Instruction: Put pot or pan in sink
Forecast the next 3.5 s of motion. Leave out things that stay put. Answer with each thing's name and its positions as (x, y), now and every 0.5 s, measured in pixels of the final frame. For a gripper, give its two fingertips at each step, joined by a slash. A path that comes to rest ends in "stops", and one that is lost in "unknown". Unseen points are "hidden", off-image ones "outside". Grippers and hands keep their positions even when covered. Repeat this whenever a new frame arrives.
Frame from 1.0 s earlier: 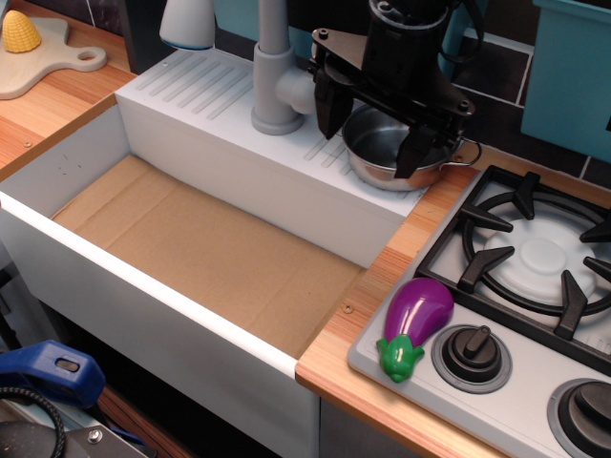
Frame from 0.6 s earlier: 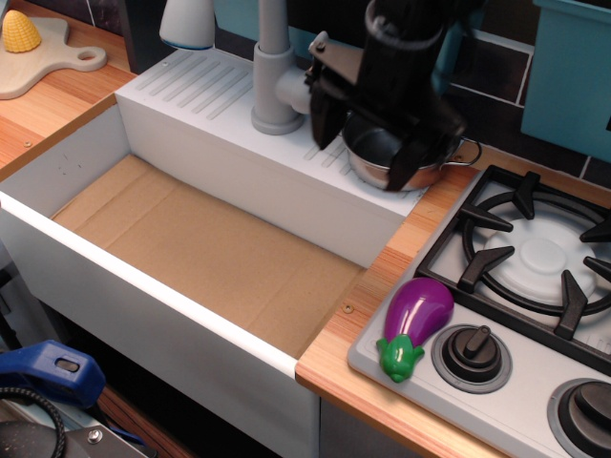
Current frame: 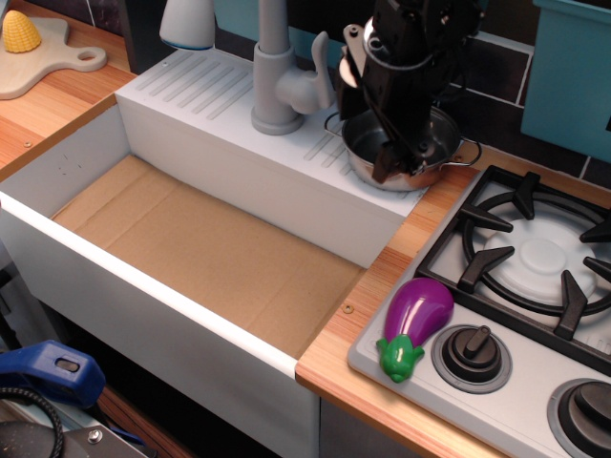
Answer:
steel pot: (401, 146) (401, 146) (401, 146) (400, 145) (396, 142) (353, 153) (314, 176) (275, 199)
black robot gripper: (346, 120)/(378, 182) (363, 125)/(392, 182) (381, 129)/(407, 181) (381, 149)/(405, 197) (384, 167)/(395, 197) (375, 190)/(380, 199) (356, 219)/(362, 226) (319, 242)/(324, 250)

